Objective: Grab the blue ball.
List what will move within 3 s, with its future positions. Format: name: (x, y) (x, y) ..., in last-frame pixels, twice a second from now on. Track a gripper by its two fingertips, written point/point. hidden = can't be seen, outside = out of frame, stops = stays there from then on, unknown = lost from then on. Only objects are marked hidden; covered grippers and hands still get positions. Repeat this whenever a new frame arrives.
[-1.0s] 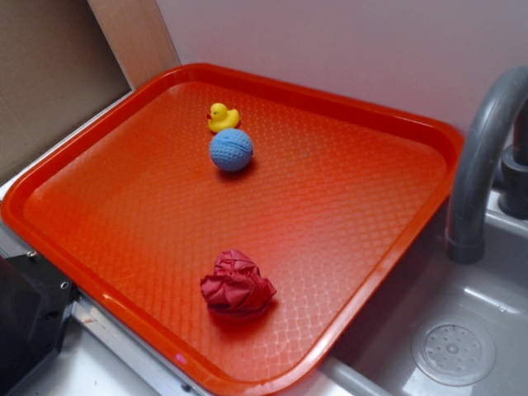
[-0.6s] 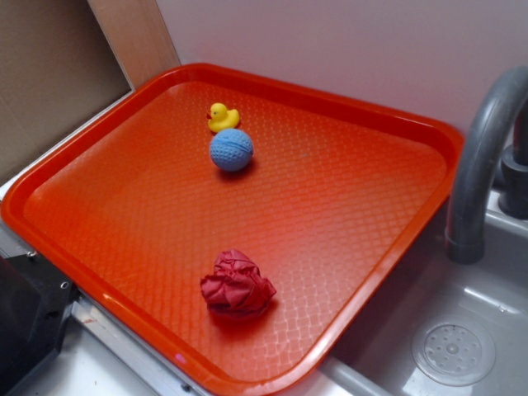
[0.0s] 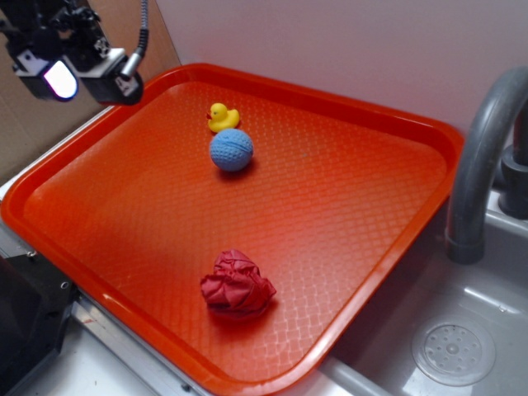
blue ball: (231, 150) (231, 150) (231, 150) (233, 152) (246, 161) (151, 120) (76, 96)
robot's right gripper: (76, 86)/(127, 87) (86, 91)/(138, 89) (153, 115)/(201, 114) (211, 140)/(259, 145) (238, 160)/(272, 169) (158, 120)/(183, 147) (72, 91)/(97, 117)

